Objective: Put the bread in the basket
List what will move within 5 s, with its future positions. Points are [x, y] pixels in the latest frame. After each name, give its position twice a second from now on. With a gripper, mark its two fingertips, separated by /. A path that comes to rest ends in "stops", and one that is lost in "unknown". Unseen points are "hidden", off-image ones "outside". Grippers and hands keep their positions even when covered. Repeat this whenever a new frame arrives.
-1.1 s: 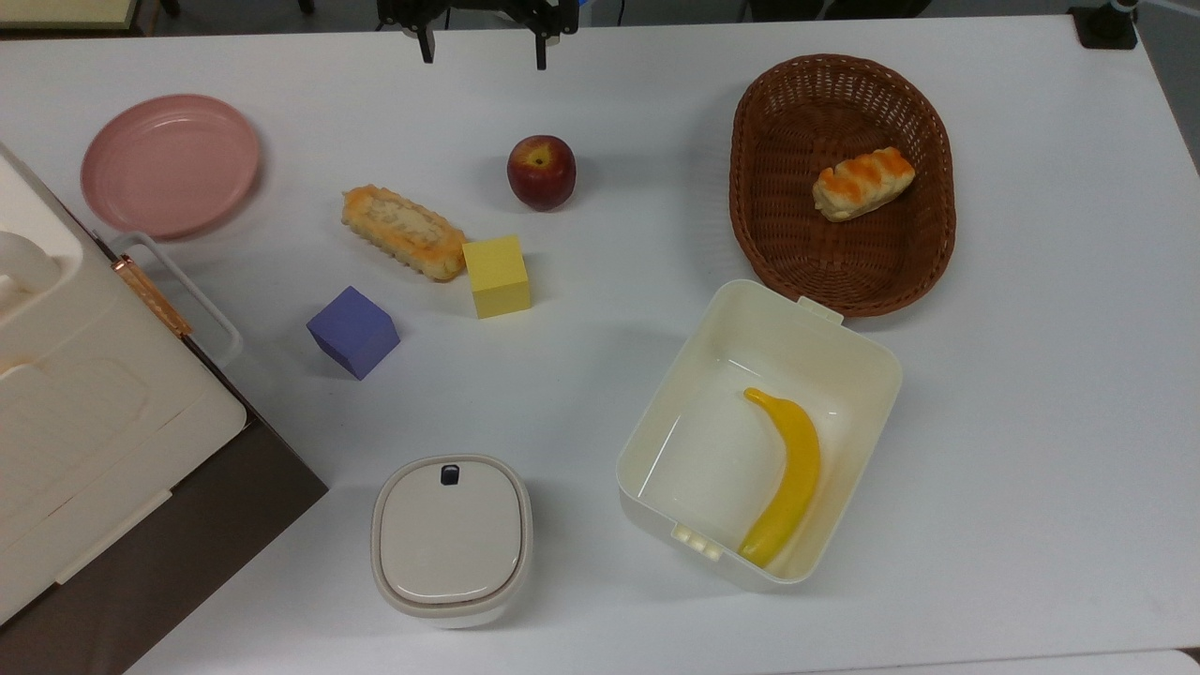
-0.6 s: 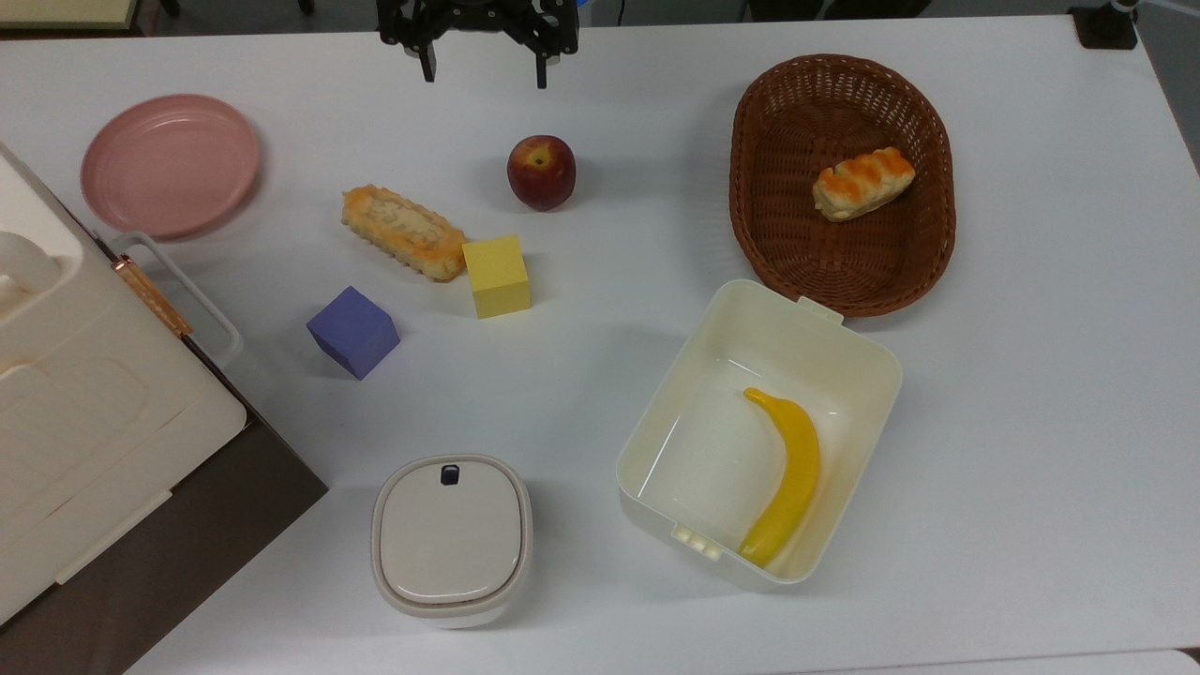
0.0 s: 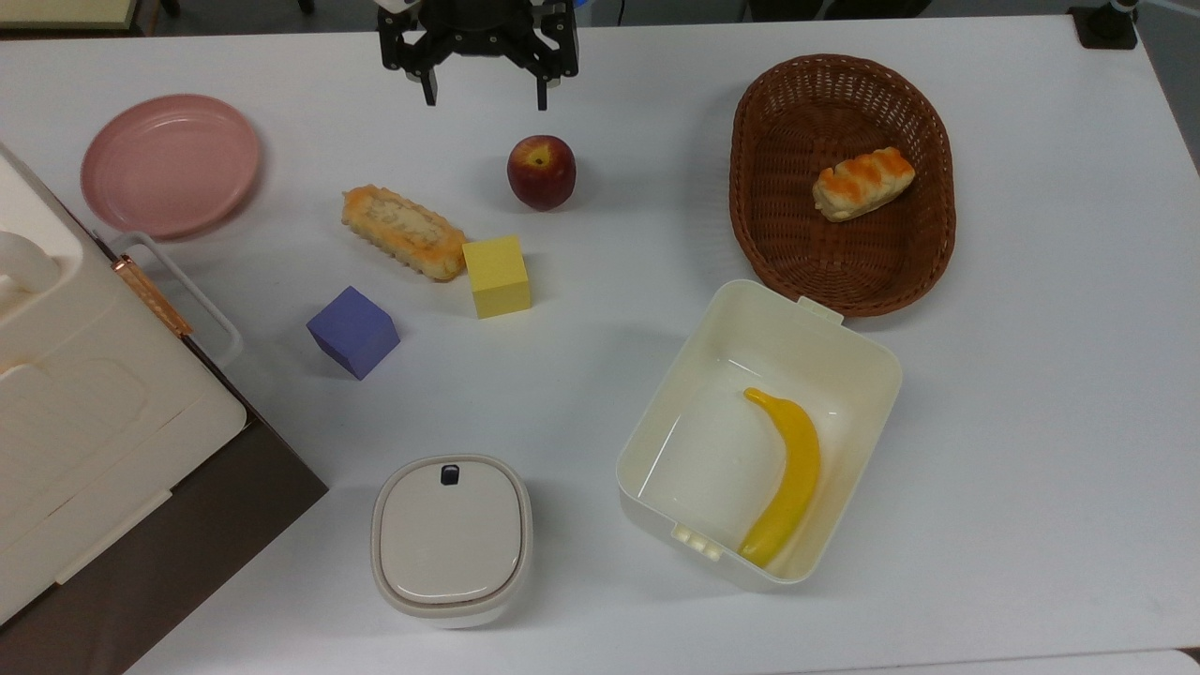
long pale crimped bread: [405, 232] [405, 232] [405, 232] [405, 232] [405, 232] [406, 235] [441, 226] [562, 198] [762, 173] [836, 157] [792, 199]
gripper: [435, 96]/[536, 100] [396, 103]/[498, 100] [381, 111]/[478, 104] [334, 128]/[422, 105] [328, 189]/[397, 150] [353, 234]/[407, 198] [359, 205]/[389, 188] [504, 189]/[540, 173] [710, 150]/[753, 131] [776, 125]/[836, 98] [694, 124]/[775, 106]

